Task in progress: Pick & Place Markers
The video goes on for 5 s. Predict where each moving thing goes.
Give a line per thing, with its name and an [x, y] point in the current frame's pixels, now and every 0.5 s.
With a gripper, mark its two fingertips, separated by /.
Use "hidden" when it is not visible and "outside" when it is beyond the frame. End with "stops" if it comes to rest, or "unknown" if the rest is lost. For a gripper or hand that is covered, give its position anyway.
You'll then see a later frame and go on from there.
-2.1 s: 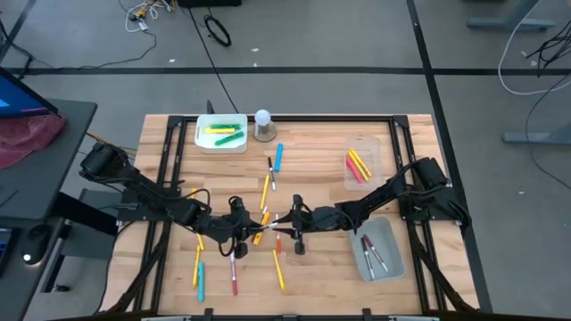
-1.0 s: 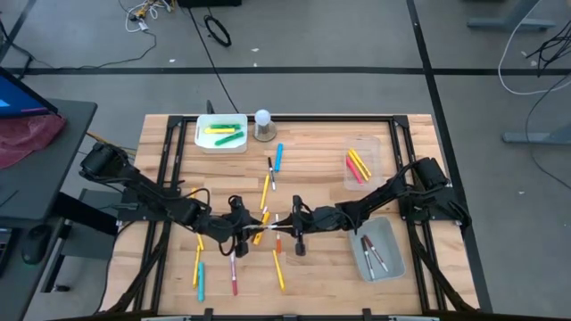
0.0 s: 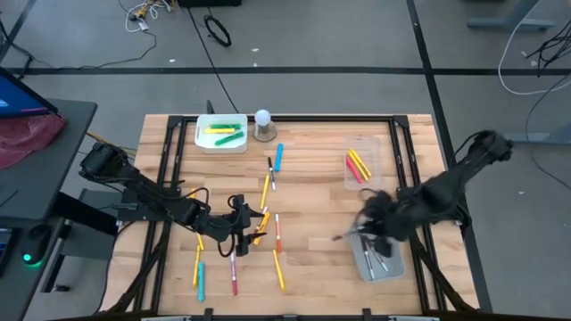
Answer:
white marker with black cap: [349, 234] [367, 243] [381, 251] [386, 255] [384, 258] [384, 259] [385, 259] [369, 262] [363, 262] stops
grey plastic bin: [377, 249] [377, 249] [378, 250] [381, 253] [382, 253] [382, 253] [382, 253] [370, 255] [365, 251] stops
robot's right gripper: [359, 230]/[359, 229] [389, 236]/[389, 235] [391, 242]/[392, 241] [385, 244]/[386, 241] [360, 242]/[361, 236] [343, 242]/[341, 234] [363, 229]/[360, 217] [358, 226]/[358, 225] [354, 222]/[354, 221] [352, 221]/[351, 219] [339, 224]/[339, 215]

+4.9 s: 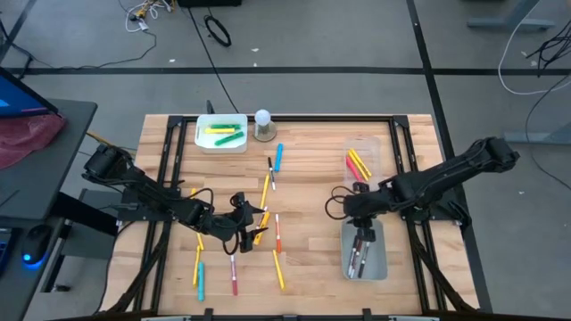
thick orange highlighter: [261, 228] [261, 228] [264, 228] [267, 228] [268, 228] [265, 221] [242, 187] [224, 158] [223, 145] [222, 133] [220, 135]
white marker with orange cap: [277, 234] [277, 234] [278, 234] [280, 234] [285, 234] [292, 233] [300, 233] [309, 231] [321, 229] [333, 226] [333, 226]
robot's left gripper: [265, 212]/[268, 228] [263, 213]/[267, 228] [259, 224]/[263, 237] [263, 228]/[267, 238] [264, 229]/[266, 235] [264, 229]/[265, 232] [266, 221]/[267, 225] [215, 156]/[218, 159] [212, 131]/[214, 133] [218, 137]/[220, 141] [211, 127]/[217, 138]
robot's right gripper: [348, 223]/[347, 215] [306, 226]/[304, 216] [287, 230]/[286, 216] [286, 231]/[285, 219] [286, 231]/[285, 219] [286, 231]/[285, 219] [286, 231]/[285, 219] [286, 231]/[285, 218] stops

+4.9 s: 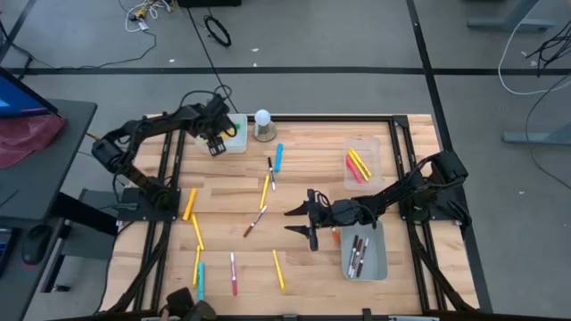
grey plastic bin: [364, 250] [364, 250] [364, 250] [364, 250] [374, 249] [381, 249] stops
white marker with orange cap: [333, 226] [333, 226] [333, 226] [333, 226] [322, 221] [329, 224] [372, 246] [378, 251] [382, 255] stops
robot's left gripper: [213, 131]/[217, 141] [229, 130]/[236, 140] [260, 186]/[261, 196] [260, 192]/[261, 203] stops
robot's right gripper: [285, 227]/[285, 215] [289, 223]/[292, 212] [317, 212]/[325, 205] [326, 217]/[333, 211] [325, 209]/[325, 209] [305, 210]/[305, 209] [359, 225]/[360, 224] [376, 238]/[378, 238] [369, 237]/[379, 234] [378, 221]/[387, 215] [377, 217]/[380, 211]

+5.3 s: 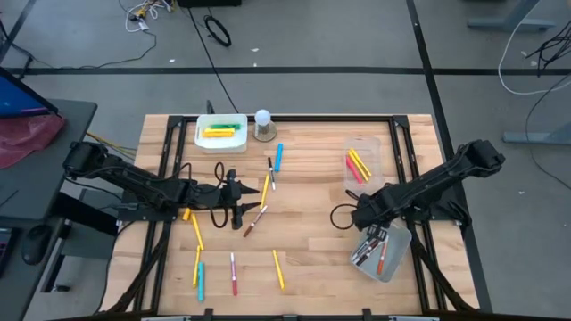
grey plastic bin: [381, 249] [382, 253] [372, 251] stops
white marker with orange cap: [383, 254] [383, 259] [380, 253] [377, 251] [372, 249] stops
robot's left gripper: [260, 192]/[261, 203] [260, 192]/[261, 203] [260, 192]/[261, 203] [260, 192]/[261, 203] [260, 192]/[261, 203] [261, 191]/[263, 202] [263, 188]/[264, 199] [263, 187]/[265, 199] [260, 189]/[262, 199] [247, 206]/[248, 213] [238, 199]/[242, 204]
robot's right gripper: [382, 218]/[384, 211] [373, 221]/[373, 221] [354, 222]/[354, 221] [349, 222]/[349, 220] [343, 224]/[341, 212] [314, 229]/[313, 217] [334, 221]/[334, 220] [331, 218]/[331, 218] [289, 212]/[289, 208] [274, 199]/[276, 189] [277, 213]/[278, 200]

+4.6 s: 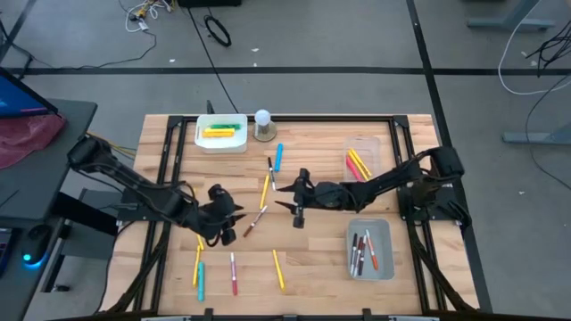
thin yellow marker: [264, 192] [264, 192] [264, 192] [263, 191] [267, 195] [276, 202] [282, 206] [291, 202] [333, 178] [358, 164] [358, 165]
white marker with black cap: [271, 173] [271, 173] [271, 173] [274, 173] [277, 172] [281, 171] stops
thick blue highlighter: [278, 158] [278, 158] [278, 158] [280, 158] [282, 158] [286, 158] [291, 158] [299, 159] [307, 159] [315, 160] [324, 160]
robot's left gripper: [244, 208]/[246, 215] [240, 196]/[244, 201] [253, 188]/[261, 196] [262, 190]/[268, 195] [253, 193]/[254, 194] [267, 197]/[268, 199] [282, 207]/[283, 209] [282, 206]/[283, 210] [279, 201]/[282, 213] stops
robot's right gripper: [275, 202]/[277, 191] [277, 213]/[278, 200] [276, 212]/[277, 200] [277, 213]/[279, 201] [279, 214]/[280, 202] [285, 215]/[287, 204] [286, 214]/[287, 202] [286, 209]/[286, 206] [318, 173]/[320, 171] [357, 158]/[359, 157] [355, 163]/[357, 161]

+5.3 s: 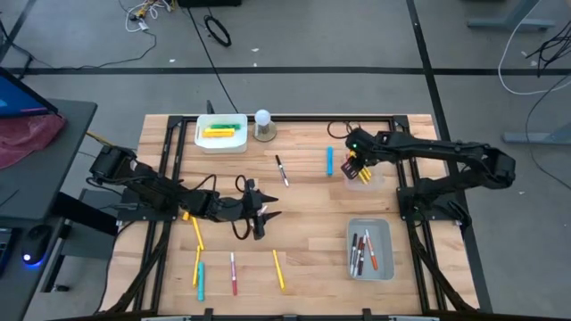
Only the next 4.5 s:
robot's right gripper: [351, 162]/[357, 157] [326, 165]/[332, 159] [328, 165]/[330, 162] [339, 158]/[340, 158] [341, 156]/[342, 156] [342, 155]/[342, 155] [342, 156]/[342, 156] [329, 158]/[329, 157] [312, 170]/[318, 162] [314, 176]/[318, 171]

